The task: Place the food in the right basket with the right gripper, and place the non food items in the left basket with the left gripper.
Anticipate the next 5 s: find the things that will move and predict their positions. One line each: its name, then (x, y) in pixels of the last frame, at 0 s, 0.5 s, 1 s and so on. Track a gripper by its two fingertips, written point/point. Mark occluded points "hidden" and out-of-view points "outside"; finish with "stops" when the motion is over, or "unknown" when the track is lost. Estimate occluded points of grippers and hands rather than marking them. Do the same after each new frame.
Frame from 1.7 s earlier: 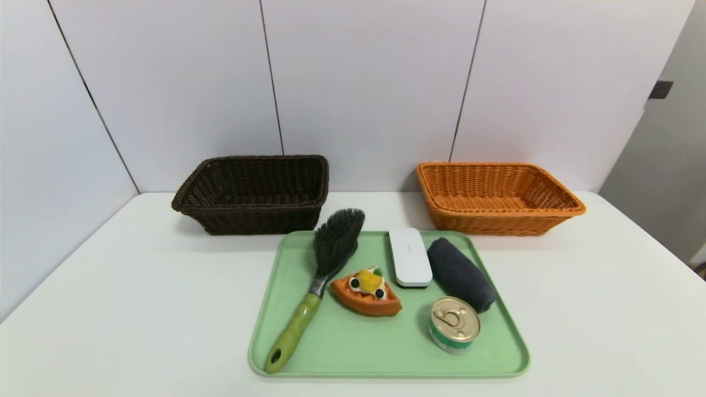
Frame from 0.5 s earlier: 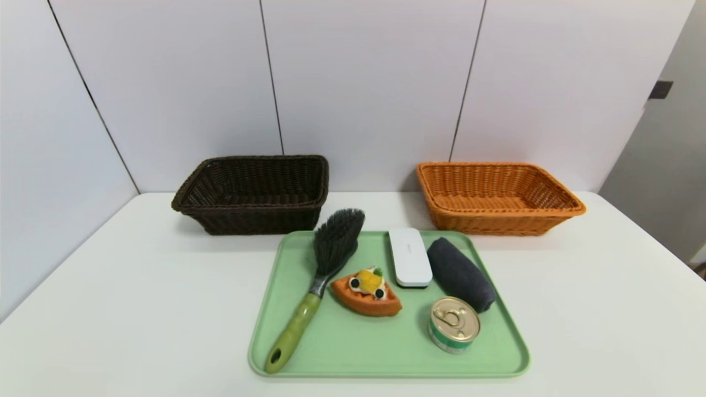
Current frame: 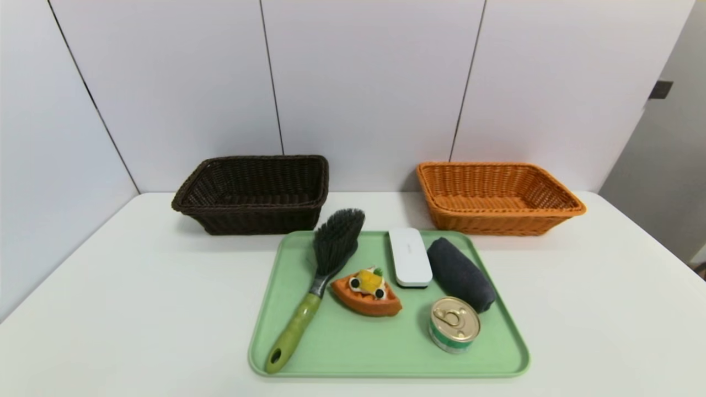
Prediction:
robot's left gripper: outside outside/(20, 396) (10, 296)/(88, 299) (99, 259)/(159, 257) (160, 266)/(216, 270) (253, 281)/(317, 301) (295, 296)/(358, 324) (287, 302)/(347, 334) (286, 303)/(343, 330) (276, 306)/(332, 332) (278, 310)/(333, 335)
robot's right gripper: outside outside outside (657, 303)/outside (632, 284)/(688, 265) (595, 279)/(646, 257) (586, 284)/(636, 262) (580, 290)/(630, 268) (580, 299)/(630, 277) (581, 304)/(631, 282) (581, 305)/(631, 282)

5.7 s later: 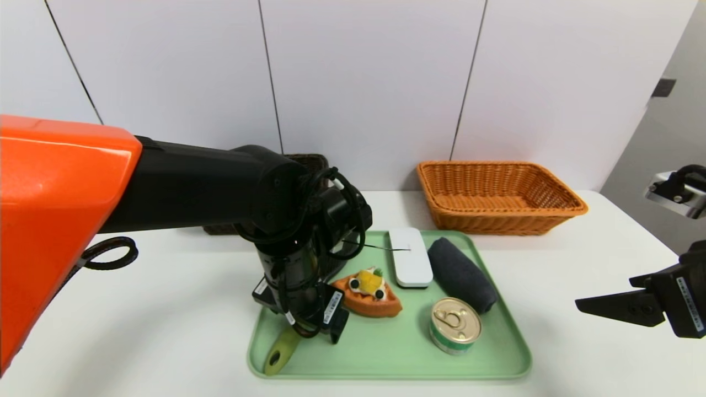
brush with green handle: (317, 287) (317, 287) (317, 287) (317, 287) (317, 288) (318, 289) (313, 278) (308, 268) (300, 256) (289, 246) (265, 196)
robot's left gripper: (279, 309)/(334, 335) (283, 309)/(338, 333) (283, 309)/(338, 332) (282, 311)/(337, 333) (296, 317)/(321, 327) (303, 319)/(313, 323) (297, 303)/(308, 307) (291, 292)/(303, 296) (284, 280)/(296, 284) (270, 274)/(283, 278) (251, 231)/(264, 236)

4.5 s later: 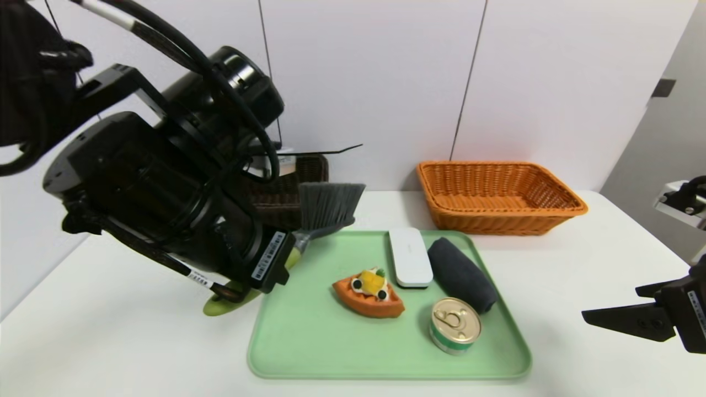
brush with green handle: (288, 245) (263, 192) (246, 160) (245, 152) (254, 162) (259, 161) (264, 161) (261, 172) (252, 189) stops
robot's left gripper: (270, 272)/(282, 277) (248, 227)/(261, 232) (206, 177)/(215, 182) (206, 180)/(210, 187) (201, 183)/(202, 191) (214, 175)/(216, 182) (224, 178)/(226, 185) (228, 182)/(230, 190) (223, 169)/(232, 191) (214, 132)/(237, 149) (220, 141)/(255, 144)
robot's right gripper: (588, 317)/(638, 293) (588, 317)/(638, 293) (590, 318)/(641, 294) (593, 325)/(645, 301) (597, 332)/(648, 307) (599, 337)/(651, 311) (601, 344)/(652, 317) (602, 345)/(653, 317) (602, 346)/(652, 318) (598, 342)/(649, 315) (590, 308)/(642, 286)

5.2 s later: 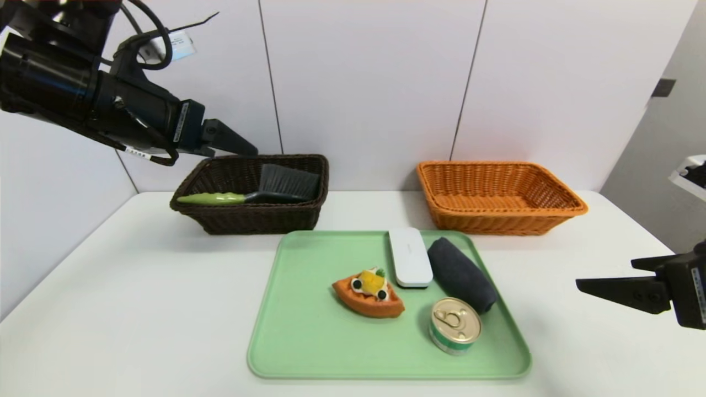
toy waffle slice with fruit topping: (368, 294) (368, 294) (368, 294) (368, 294) (368, 294) (368, 294) (368, 294) (368, 294) (368, 286) (374, 240) (428, 185)
robot's left gripper: (213, 152)/(254, 150) (175, 209)/(223, 205) (173, 249)/(217, 265) (176, 256)/(217, 281) (178, 260)/(219, 285) (184, 254)/(226, 278) stops
robot's right gripper: (582, 288)/(634, 268) (519, 264)/(564, 240) (453, 274)/(497, 247) (384, 282)/(431, 250) (348, 292)/(393, 255) (344, 306)/(387, 270) (350, 305)/(392, 271) (349, 307)/(384, 277) (354, 298)/(377, 280) (358, 249)/(381, 234) (413, 183)/(438, 174)

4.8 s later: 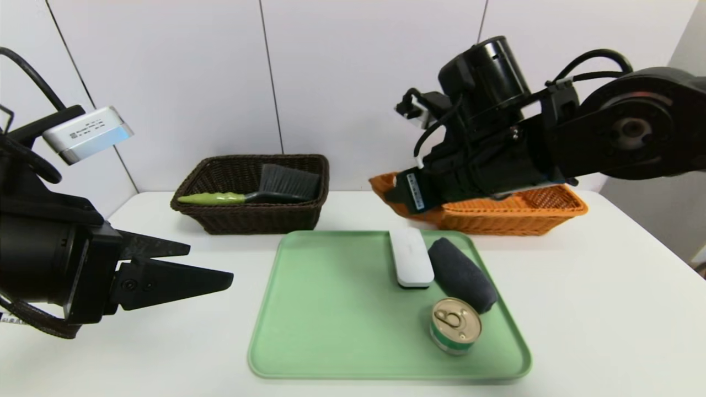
toy waffle slice with fruit topping: (406, 196) (457, 170) (463, 165) (456, 187) (453, 192) stops
robot's left gripper: (186, 250)/(227, 275) (185, 253)/(226, 277) (185, 253)/(226, 278) (185, 253)/(226, 278) (187, 249)/(228, 273) (187, 248)/(228, 272) (187, 248)/(228, 272) (187, 246)/(228, 270) (195, 233)/(236, 254) (215, 225)/(257, 243) (270, 214)/(323, 224)
robot's right gripper: (389, 201)/(414, 190) (445, 168)/(469, 162) (456, 161)/(479, 157) (446, 184)/(466, 181) (447, 192)/(467, 189) (447, 193)/(470, 188) (444, 191)/(478, 185) (452, 183)/(491, 176) (470, 158)/(515, 153) (502, 141)/(556, 139) (529, 156)/(589, 158)

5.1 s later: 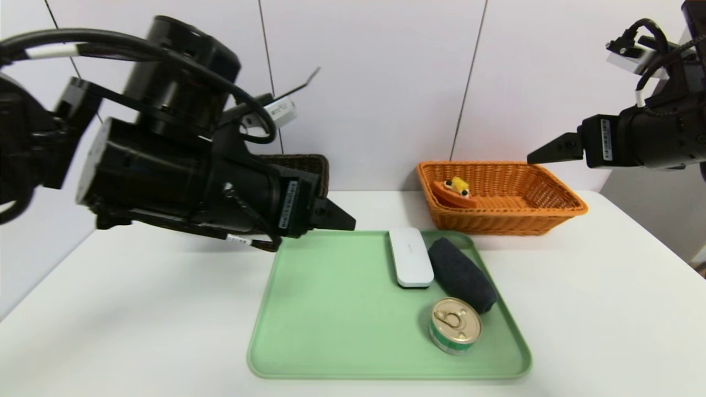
flat white rectangular device: (410, 258) (410, 258) (410, 258) (410, 258) (410, 258) (410, 258) (410, 258) (407, 255) (390, 236) (349, 192) (299, 147)
robot's left gripper: (289, 214)/(345, 223) (354, 221)/(416, 224) (379, 240)/(436, 247) (379, 251)/(432, 259) (381, 251)/(434, 260) (383, 257)/(435, 266) (386, 260)/(431, 268) (391, 261)/(421, 266) (371, 243)/(401, 248) (354, 198)/(389, 201) (277, 150)/(308, 155)
robot's right gripper: (533, 160)/(593, 161) (538, 173)/(599, 173) (545, 191)/(607, 191) (547, 196)/(610, 196) (549, 200)/(611, 199) (548, 205)/(610, 204) stops

